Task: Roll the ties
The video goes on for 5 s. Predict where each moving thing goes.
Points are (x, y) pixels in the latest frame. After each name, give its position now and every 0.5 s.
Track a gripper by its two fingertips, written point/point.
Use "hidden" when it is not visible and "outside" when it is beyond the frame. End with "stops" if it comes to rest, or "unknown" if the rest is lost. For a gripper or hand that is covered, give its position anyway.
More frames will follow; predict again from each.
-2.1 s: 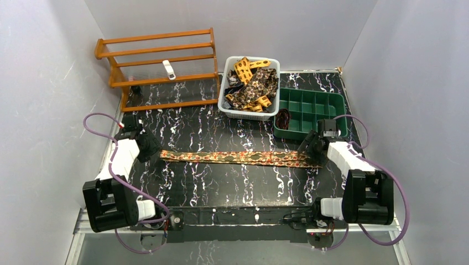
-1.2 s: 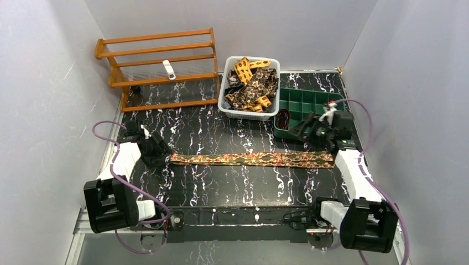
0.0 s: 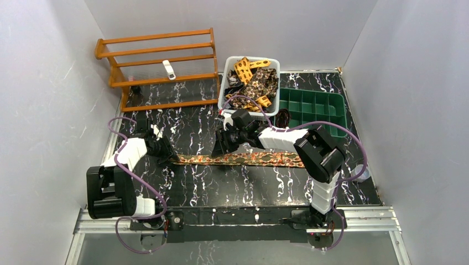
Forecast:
orange and green patterned tie: (254, 159) (254, 159) (254, 159) (254, 158) (253, 156) (251, 156) (250, 155) (252, 160) (259, 169) stops
robot's left gripper: (173, 164)/(179, 160) (175, 160)/(180, 158) (176, 156)/(177, 156) (174, 152)/(174, 152) (172, 153)/(172, 153) (168, 154)/(168, 154) (165, 156)/(165, 156) (165, 155)/(167, 154) (164, 153)/(172, 148) (163, 151)/(172, 144) (164, 157)/(173, 149)
robot's right gripper: (212, 155)/(218, 153) (213, 157)/(219, 155) (213, 156)/(217, 155) (198, 152)/(200, 152) (198, 155)/(199, 154) (198, 156)/(203, 155) (215, 154)/(224, 152) (230, 156)/(237, 155) (238, 171)/(251, 167) (196, 165)/(204, 151) (192, 172)/(195, 158)

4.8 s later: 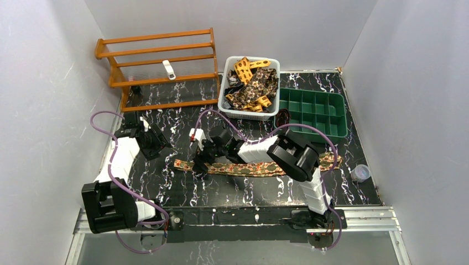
robot's left gripper: (163, 154)/(172, 147) (164, 162)/(174, 154) (168, 166)/(178, 159) (167, 161)/(179, 153) (173, 167)/(182, 160) (178, 166)/(183, 162) (181, 160)/(181, 160) (181, 158)/(181, 158) (179, 155)/(185, 151) (173, 164)/(181, 160) (174, 163)/(181, 161)
robot's right gripper: (192, 169)/(197, 154) (192, 171)/(193, 162) (194, 175)/(196, 158) (198, 143)/(212, 132) (205, 164)/(215, 161) (205, 167)/(212, 164) (204, 165)/(207, 165) (203, 167)/(205, 167) stops

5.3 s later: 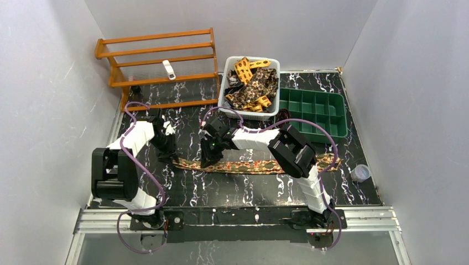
robot's left gripper: (175, 164)/(180, 162) (181, 160)/(181, 160) (198, 156)/(198, 156) (204, 156)/(204, 156) (209, 165)/(209, 165) (209, 166)/(214, 164) (197, 153)/(208, 150) (188, 159)/(196, 155) (188, 161)/(194, 159) stops
robot's right gripper: (201, 167)/(203, 167) (201, 167)/(203, 166) (201, 166)/(203, 166) (207, 164)/(209, 164) (222, 155)/(226, 155) (221, 157)/(226, 158) (214, 154)/(222, 155) (209, 159)/(214, 160) (207, 159)/(211, 160) stops

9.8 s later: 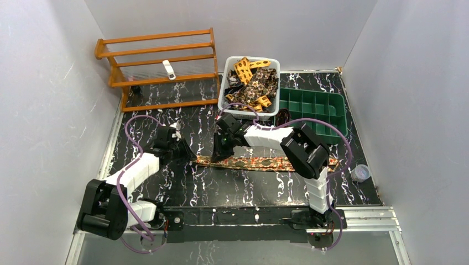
robot's left gripper: (197, 158)/(197, 158) (195, 155)/(195, 154) (193, 152)/(194, 152) (193, 149)/(193, 149) (195, 145)/(195, 145) (194, 147)/(195, 147) (199, 148)/(199, 148) (207, 151)/(208, 151) (216, 155)/(222, 156) (218, 147)/(231, 147) (197, 151)/(211, 147)
robot's right gripper: (212, 160)/(214, 160) (215, 162)/(216, 162) (213, 162)/(214, 162) (222, 155)/(223, 155) (221, 160)/(223, 160) (221, 160)/(223, 160) (217, 154)/(221, 155) (232, 150)/(237, 152) (234, 151)/(240, 153) (231, 148)/(239, 151) (221, 154)/(230, 159)

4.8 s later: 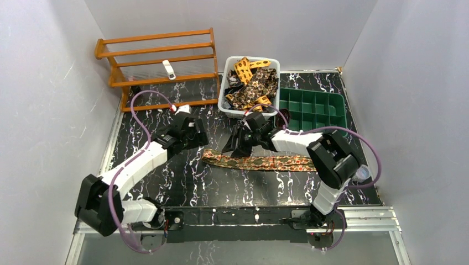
robot's left gripper: (194, 143)/(208, 139) (199, 154)/(211, 149) (200, 156)/(211, 151) (203, 157)/(211, 153) (204, 158)/(210, 155) (207, 157)/(211, 156) (203, 159)/(212, 155) (196, 161)/(207, 155) (193, 158)/(204, 152) stops
robot's right gripper: (222, 151)/(232, 155) (219, 155)/(227, 159) (220, 158)/(223, 160) (218, 157)/(221, 159) (217, 159)/(221, 161) (219, 159)/(221, 159) (220, 157)/(223, 158) (219, 153)/(229, 153) (265, 147)/(277, 150) (301, 153)/(310, 159) (303, 159)/(310, 165)

